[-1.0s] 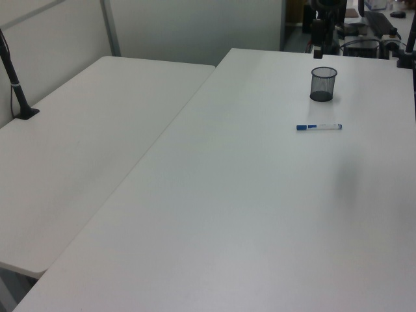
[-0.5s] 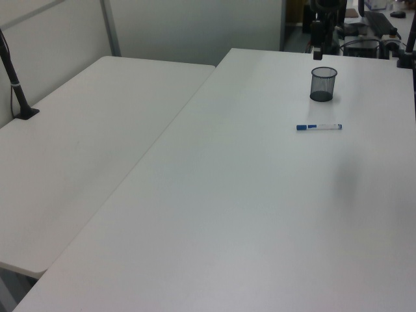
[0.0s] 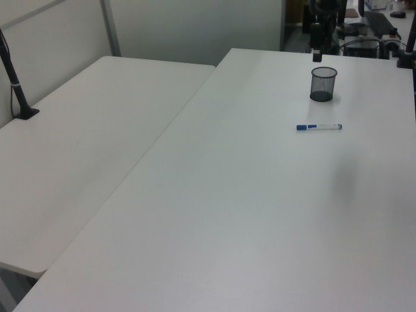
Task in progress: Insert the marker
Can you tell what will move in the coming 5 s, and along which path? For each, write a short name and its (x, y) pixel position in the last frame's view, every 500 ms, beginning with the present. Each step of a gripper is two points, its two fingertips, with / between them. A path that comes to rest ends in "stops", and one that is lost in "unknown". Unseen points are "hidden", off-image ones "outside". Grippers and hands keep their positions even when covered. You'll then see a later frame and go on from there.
blue and white marker: (319, 127) (319, 127) (319, 127) (319, 127) (319, 126) (316, 123) (310, 95) (305, 63) (311, 57) (320, 74) (322, 79)
gripper: (326, 48)/(317, 61) (315, 68)/(308, 83) (311, 101)/(308, 115) (311, 118)/(311, 130) (309, 124)/(309, 132) (308, 125)/(308, 128) (297, 89)/(295, 91) (298, 55)/(296, 57) (306, 43)/(303, 45) (314, 48)/(310, 51) (315, 49)/(308, 55)

